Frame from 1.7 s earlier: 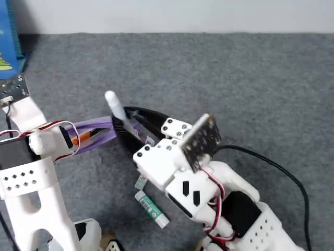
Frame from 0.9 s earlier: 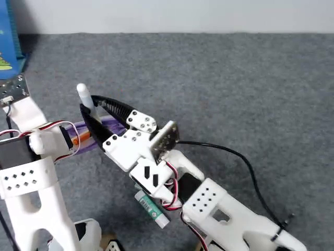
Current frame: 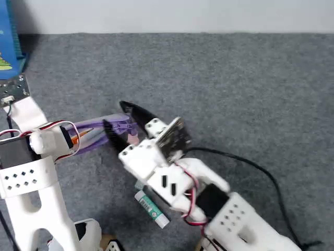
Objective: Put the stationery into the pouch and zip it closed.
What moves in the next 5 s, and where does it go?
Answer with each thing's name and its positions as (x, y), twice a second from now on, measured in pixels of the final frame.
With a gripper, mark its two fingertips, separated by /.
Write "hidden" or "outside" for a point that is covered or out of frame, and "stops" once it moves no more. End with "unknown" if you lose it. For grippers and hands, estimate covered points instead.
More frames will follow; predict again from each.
purple mesh zipper pouch: (92, 134) (88, 135) (84, 136) (82, 136) (82, 136) (85, 135) (90, 132) stops
white pen: (90, 137) (85, 138) (79, 139) (77, 140) (77, 140) (81, 138) (86, 134) (88, 133) (88, 133) (86, 135) (85, 136)
mint green highlighter: (146, 173) (146, 173) (146, 173) (144, 173) (145, 172) (151, 171) (160, 161) (140, 139) (112, 123) (95, 119) (92, 125)
left gripper: (67, 139)/(72, 142) (62, 140)/(67, 144) (56, 142)/(62, 145) (54, 142)/(59, 145) (54, 142)/(59, 145) (58, 141)/(63, 144) (66, 139)/(71, 142) (67, 139)/(73, 142) (67, 139)/(73, 142) (65, 139)/(70, 142) (64, 139)/(70, 142)
right gripper: (103, 120)/(120, 102) (119, 142)/(136, 130) (134, 164)/(152, 157) (136, 173)/(153, 170) (139, 171)/(151, 170) (146, 169)/(157, 169) (152, 157)/(165, 154) (129, 137)/(142, 129) (100, 123)/(113, 111) (85, 118)/(97, 107) (100, 132)/(114, 121)

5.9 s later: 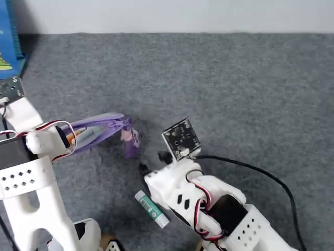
green and white glue stick: (152, 209) (152, 209) hidden hidden (150, 185) (127, 152) (110, 131) (99, 124) (90, 122) (89, 134) (88, 138)
right gripper: (140, 164)/(160, 154) (145, 199)/(162, 188) (144, 204)/(158, 195) (143, 204)/(154, 196) (134, 181)/(148, 170) (112, 149)/(127, 134) (96, 130)/(110, 113) (86, 124)/(98, 108) (77, 122)/(89, 106) (78, 124)/(94, 101) (112, 117)/(132, 96)

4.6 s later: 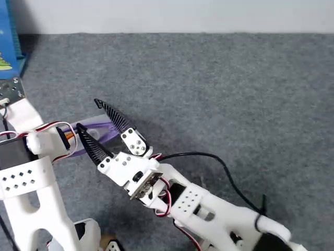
purple mesh zipper pouch: (89, 134) (89, 134) (89, 134) (89, 134) (89, 134) (89, 134) (89, 134) (92, 132) (95, 130) (99, 127) (99, 127)
white pen: (82, 137) (82, 137) (82, 137) (82, 137) (82, 137) (82, 137) (82, 137) (84, 135) (86, 132) (88, 129) (89, 128)
green and white glue stick: (89, 137) (88, 138) (88, 138) (88, 138) (87, 137) (88, 138) (88, 138) (90, 136) (93, 133) (95, 131) (96, 130)
left gripper: (64, 140)/(69, 143) (64, 141)/(69, 144) (64, 141)/(69, 144) (64, 141)/(69, 144) (64, 141)/(69, 144) (64, 141)/(69, 144) (64, 141)/(69, 144) (66, 138)/(71, 141) (69, 134)/(74, 137) (71, 130)/(76, 133) (72, 129)/(77, 132)
right gripper: (78, 124)/(95, 99) (121, 115)/(141, 96) (130, 131)/(151, 121) (123, 143)/(140, 129) (116, 141)/(128, 134) (115, 140)/(130, 128) (116, 138)/(132, 129) (120, 140)/(135, 132) (123, 143)/(139, 135) (126, 146)/(142, 137) (126, 145)/(141, 137)

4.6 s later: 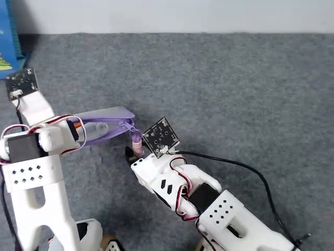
purple mesh zipper pouch: (99, 127) (99, 127) (99, 127) (99, 127) (126, 119) (163, 122) (186, 132) (190, 144) (206, 154) (215, 158) (219, 156)
white pen: (89, 128) (89, 128) (89, 128) (89, 129) hidden hidden hidden (195, 138) (211, 150) (218, 155) (220, 153)
green and white glue stick: (96, 130) (96, 130) (96, 130) (98, 131) (123, 124) (161, 128) (183, 140) (185, 152) (195, 155) (200, 156) (202, 154)
left gripper: (72, 129)/(77, 132) (72, 129)/(77, 132) (72, 129)/(77, 132) (72, 129)/(77, 132) (97, 110)/(103, 112) (142, 96)/(156, 100) (163, 92)/(200, 106) (153, 97)/(191, 118) (132, 112)/(166, 135) (132, 126)/(158, 159) (162, 133)/(180, 172)
right gripper: (127, 147)/(142, 138) (125, 144)/(140, 136) (124, 142)/(138, 135) (123, 145)/(137, 138) (126, 156)/(144, 149) (141, 172)/(152, 163) (152, 184)/(164, 174) (161, 187)/(174, 177) (175, 180)/(188, 172) (184, 177)/(197, 169) (189, 174)/(201, 167)

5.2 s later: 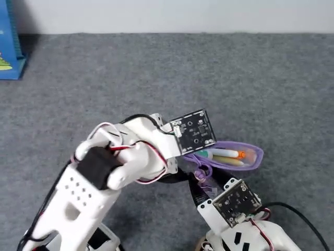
purple mesh zipper pouch: (220, 155) (224, 152) (229, 147) (230, 143) (229, 136) (230, 135) (228, 133) (225, 131) (224, 130) (224, 129) (219, 133)
white pen: (221, 153) (223, 152) (225, 150) (225, 147) (223, 140) (223, 139) hidden hidden hidden hidden hidden
left gripper: (174, 136)/(189, 177) (184, 136)/(196, 162) (189, 139)/(196, 154) (191, 142)/(195, 148) (193, 143)/(196, 148) (194, 141)/(197, 147) (194, 140)/(198, 147) (195, 139)/(199, 146) (194, 139)/(199, 146) (194, 141)/(198, 148) (189, 144)/(193, 150)
right gripper: (190, 173)/(203, 166) (196, 170)/(209, 163) (203, 165)/(216, 160) (203, 164)/(216, 159) (204, 164)/(217, 159) (204, 164)/(217, 159) (206, 161)/(219, 156) (208, 158)/(221, 154) (221, 148)/(235, 141) (240, 133)/(257, 122) (267, 126)/(280, 120)

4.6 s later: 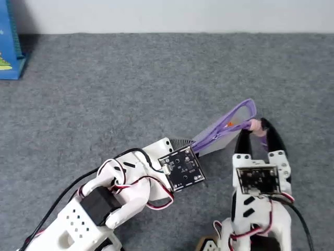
purple mesh zipper pouch: (224, 129) (218, 134) (212, 139) (204, 134) (200, 129) (199, 129) (199, 129) (199, 129) (198, 129) (201, 131) (204, 133)
left gripper: (194, 142)/(198, 148) (188, 144)/(191, 151) (181, 146)/(185, 153) (175, 144)/(180, 150) (172, 141)/(176, 148) (172, 141)/(176, 148) (172, 141)/(176, 148) (171, 142)/(176, 148) (171, 142)/(176, 148) (172, 142)/(177, 149) (175, 143)/(180, 150)
right gripper: (244, 130)/(262, 119) (272, 125)/(285, 120) (301, 121)/(308, 122) (263, 135)/(285, 132) (223, 146)/(255, 138) (205, 147)/(236, 137) (190, 150)/(223, 137) (193, 143)/(244, 132) (199, 136)/(224, 130) (222, 129)/(236, 125) (247, 116)/(261, 114)

